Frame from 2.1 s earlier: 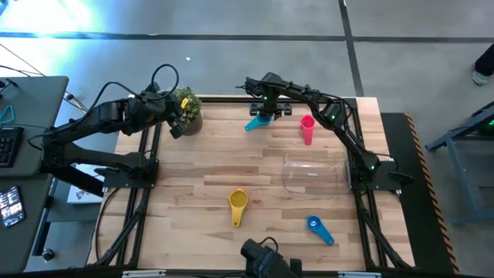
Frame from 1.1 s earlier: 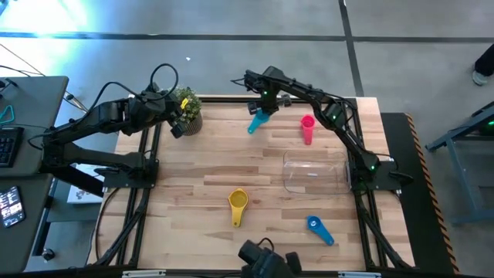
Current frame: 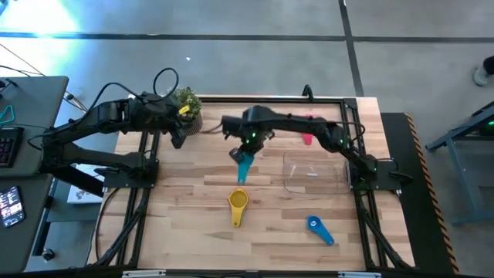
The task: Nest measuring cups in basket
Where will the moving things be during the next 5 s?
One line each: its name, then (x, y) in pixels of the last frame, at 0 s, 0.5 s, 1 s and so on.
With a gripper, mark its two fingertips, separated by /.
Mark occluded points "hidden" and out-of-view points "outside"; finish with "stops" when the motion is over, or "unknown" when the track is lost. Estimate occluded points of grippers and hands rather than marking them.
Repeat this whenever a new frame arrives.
teal measuring cup: (245, 166) (237, 194) (237, 206) stops
robot's left gripper: (190, 121)/(192, 123) (193, 134)/(194, 136) (193, 150)/(193, 152) (192, 157)/(192, 159) (192, 156)/(192, 158) (192, 156)/(192, 158) (192, 156)/(192, 158) (192, 154)/(193, 156) (194, 147)/(195, 149) (195, 135)/(196, 138) (194, 109)/(197, 114)
robot's right gripper: (252, 155)/(252, 155) (243, 180)/(243, 180) (242, 192)/(242, 192) (243, 193)/(243, 193) (244, 193)/(244, 193) (244, 194)/(245, 193) (244, 194)/(247, 191) (251, 180)/(254, 177) (257, 149)/(260, 146) (275, 104)/(278, 101) (291, 84)/(294, 82)

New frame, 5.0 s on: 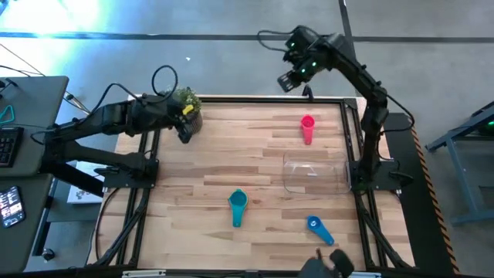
pink measuring cup: (307, 129) (307, 129) (307, 129) (307, 129) (307, 129) (307, 127) (298, 122) (288, 117) (278, 123) (266, 144) (255, 166)
robot's left gripper: (194, 110)/(197, 115) (192, 97)/(196, 102) (189, 92)/(193, 97) (189, 92)/(193, 96) (187, 90)/(192, 94) (187, 89)/(191, 94) (186, 90)/(191, 94) (186, 90)/(191, 94) (186, 90)/(191, 95) (188, 92)/(192, 97) (193, 99)/(196, 103)
robot's right gripper: (290, 85)/(293, 83) (306, 91)/(311, 88) (313, 113)/(319, 110) (312, 121)/(317, 118) (312, 121)/(316, 120) (315, 122)/(315, 121) (305, 115)/(305, 115) (295, 105)/(295, 105) (282, 110)/(282, 110) (273, 131)/(273, 131) (264, 154)/(264, 154)

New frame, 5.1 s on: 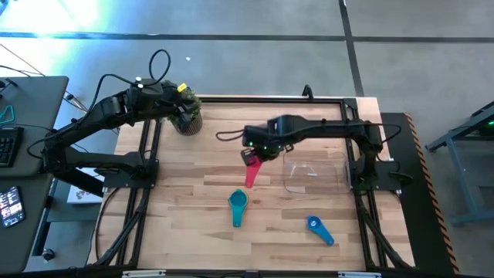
pink measuring cup: (252, 171) (233, 188) (226, 197) (231, 202) (238, 207) stops
robot's left gripper: (194, 101)/(197, 105) (200, 115)/(202, 119) (201, 118)/(203, 122) (201, 118)/(203, 122) (201, 118)/(203, 123) (200, 120)/(201, 124) (200, 120)/(201, 124) (200, 120)/(201, 125) (201, 126)/(202, 131) (202, 138)/(202, 142) (202, 142)/(202, 147)
robot's right gripper: (261, 158)/(261, 158) (241, 172)/(241, 172) (233, 185)/(233, 185) (239, 190)/(239, 190) (245, 195)/(245, 195) (245, 196)/(245, 196) (243, 196)/(245, 195) (237, 195)/(240, 193) (257, 195)/(260, 193) (271, 209)/(274, 205) (277, 210)/(279, 206)

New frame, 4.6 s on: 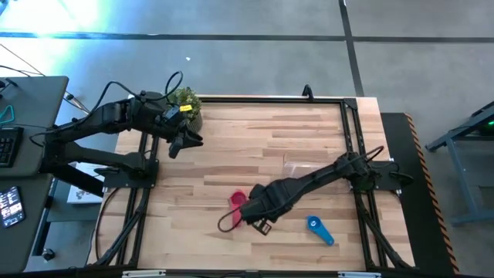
blue measuring cup: (320, 229) (320, 229) (320, 229) (320, 229) (320, 229) (320, 229) (320, 229) (320, 229) (320, 230) (320, 233) (312, 238)
robot's right gripper: (272, 211)/(275, 208) (278, 208)/(280, 204) (293, 191)/(295, 187) (324, 191)/(326, 187) (332, 204)/(334, 201) (327, 216)/(331, 210) (322, 218)/(327, 212) (320, 220)/(324, 214) (317, 222)/(321, 217) (320, 222)/(321, 222) (312, 231)/(312, 231)

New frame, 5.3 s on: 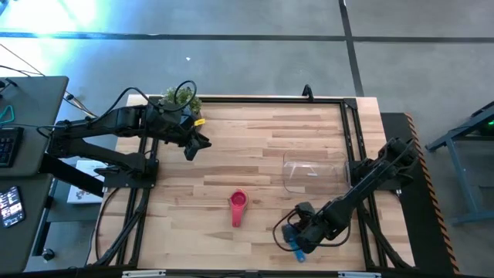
blue measuring cup: (294, 244) (269, 225) (249, 202) (237, 201) (236, 206) (236, 207) stops
robot's left gripper: (208, 140)/(211, 144) (209, 140)/(210, 144) (202, 140)/(204, 145) (197, 139)/(197, 144) (195, 139)/(195, 145) (194, 140)/(194, 145) (194, 140)/(194, 145) (194, 140)/(194, 145) (190, 138)/(190, 144) (176, 136)/(176, 142) (168, 137)/(167, 143)
robot's right gripper: (296, 234)/(296, 234) (274, 217)/(274, 217) (253, 192)/(253, 192) (243, 192)/(243, 192) (243, 199)/(243, 199) (242, 201)/(242, 201) (244, 202)/(244, 202) (242, 202)/(245, 203) (239, 199)/(243, 200) (229, 193)/(234, 193) (230, 194)/(234, 194)

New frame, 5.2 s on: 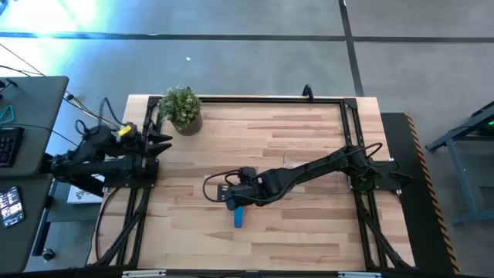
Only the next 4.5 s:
robot's left gripper: (171, 138)/(170, 144) (187, 143)/(187, 149) (193, 143)/(194, 148) stops
robot's right gripper: (230, 195)/(234, 195) (230, 198)/(235, 198) (230, 198)/(235, 198) (230, 198)/(235, 198) (225, 192)/(229, 191) (224, 179)/(229, 177) (231, 174)/(236, 173) (232, 188)/(237, 187) (235, 200)/(245, 200) (231, 209)/(248, 208)

